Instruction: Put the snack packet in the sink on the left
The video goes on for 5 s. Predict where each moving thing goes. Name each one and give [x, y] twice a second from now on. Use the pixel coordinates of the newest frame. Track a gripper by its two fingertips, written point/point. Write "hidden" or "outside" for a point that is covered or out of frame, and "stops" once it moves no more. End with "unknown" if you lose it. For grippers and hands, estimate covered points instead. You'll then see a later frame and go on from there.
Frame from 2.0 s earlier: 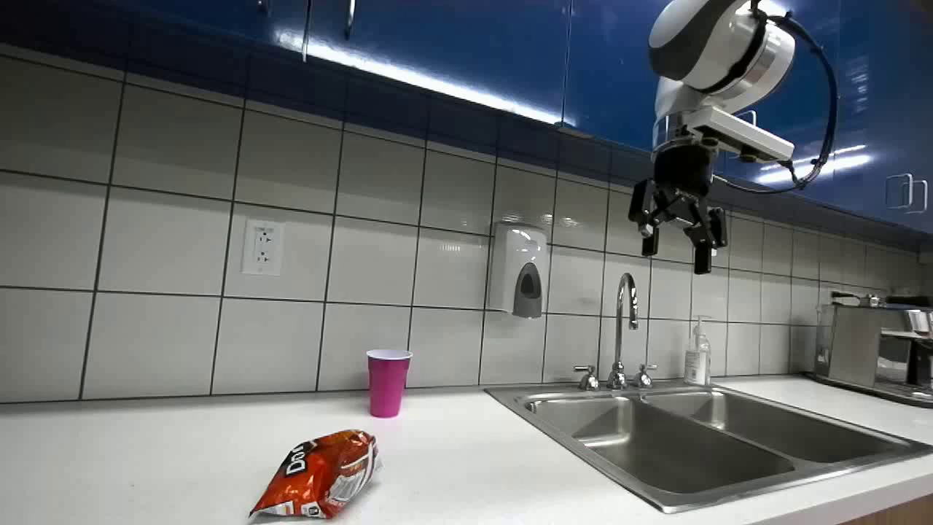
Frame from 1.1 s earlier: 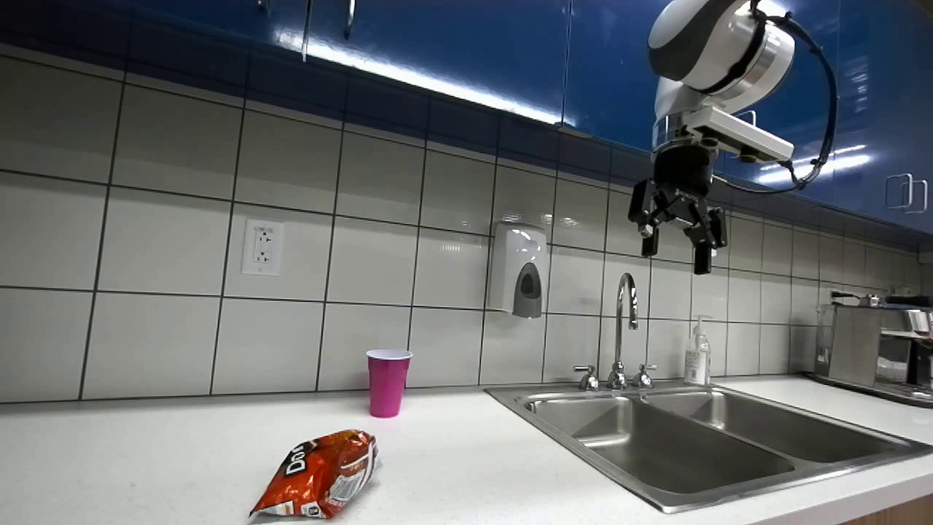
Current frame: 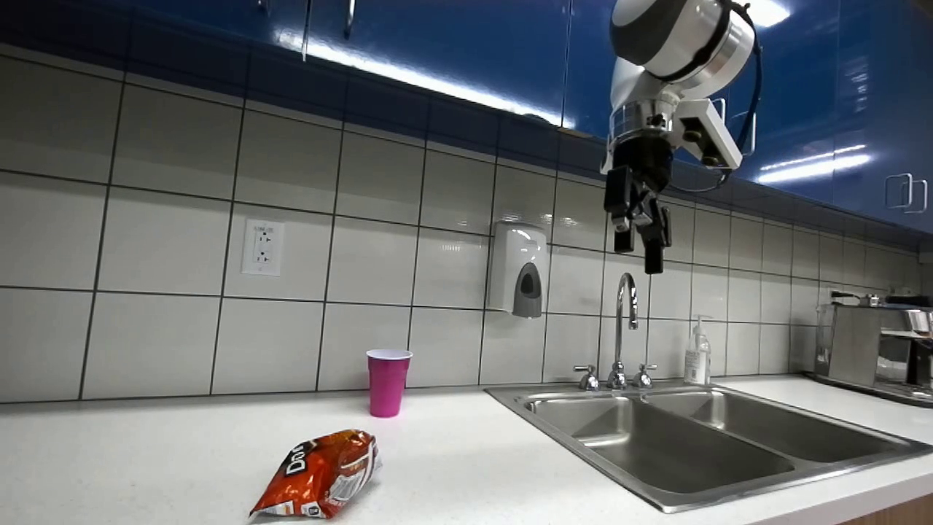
gripper: [651, 273]/[627, 254] [612, 279]/[599, 262] [561, 292]/[549, 286] [525, 312]/[512, 312] [495, 331]/[479, 336] [460, 353]/[441, 362] [425, 369]/[403, 381] [396, 389]/[372, 405] [380, 410]/[355, 430] [363, 420]/[334, 442] [356, 429]/[324, 452]

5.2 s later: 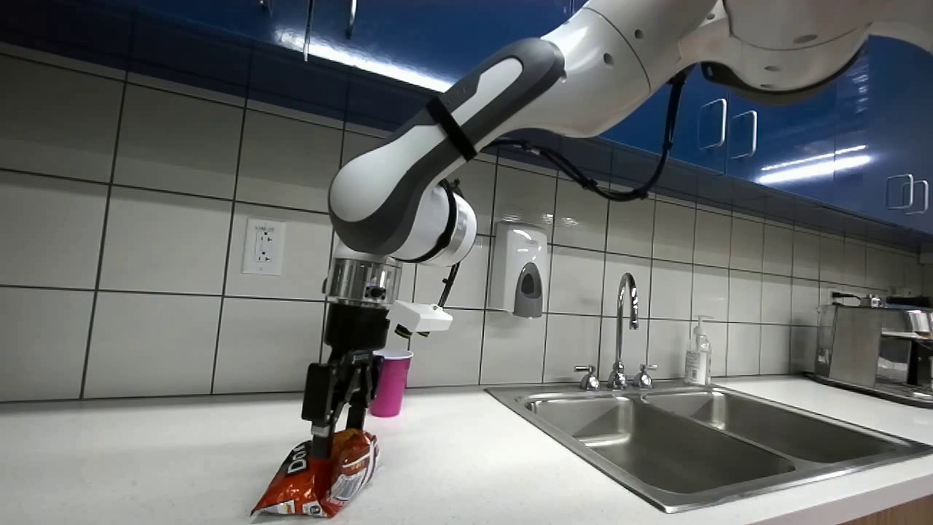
red Doritos snack packet: [321, 475] [321, 476] [333, 459] [362, 415] [392, 371] [455, 350] [522, 341] [577, 343] [617, 358] [636, 380] [640, 407]
gripper: [352, 435]/[324, 455] [340, 449]/[331, 455] [336, 451]/[335, 451] [337, 402]/[336, 403] [388, 344]/[388, 344] [463, 333]/[463, 333] [529, 325]/[529, 325] [579, 327]/[579, 327] [626, 344]/[626, 344] [640, 367]/[640, 367] [644, 393]/[644, 394]

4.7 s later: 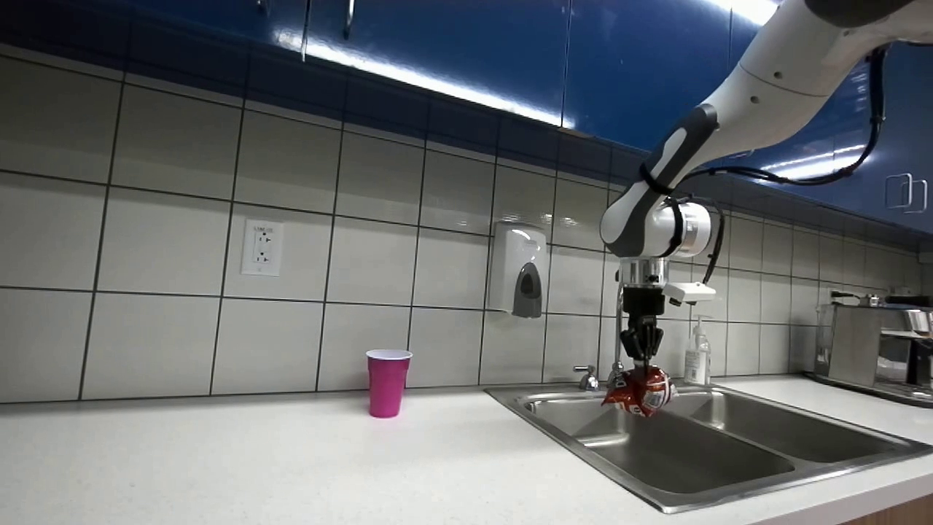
red Doritos snack packet: [640, 391] [641, 421] [641, 450] [640, 469] [637, 479] [635, 489] stops
gripper: [642, 379]/[642, 379] [645, 406]/[645, 407] [640, 440]/[640, 440] [639, 461]/[639, 461] [642, 483]/[642, 483] [643, 483]/[636, 487] [642, 456]/[625, 465] [638, 409]/[620, 417] [638, 376]/[621, 381] [682, 355]/[666, 352] [745, 322]/[738, 309]

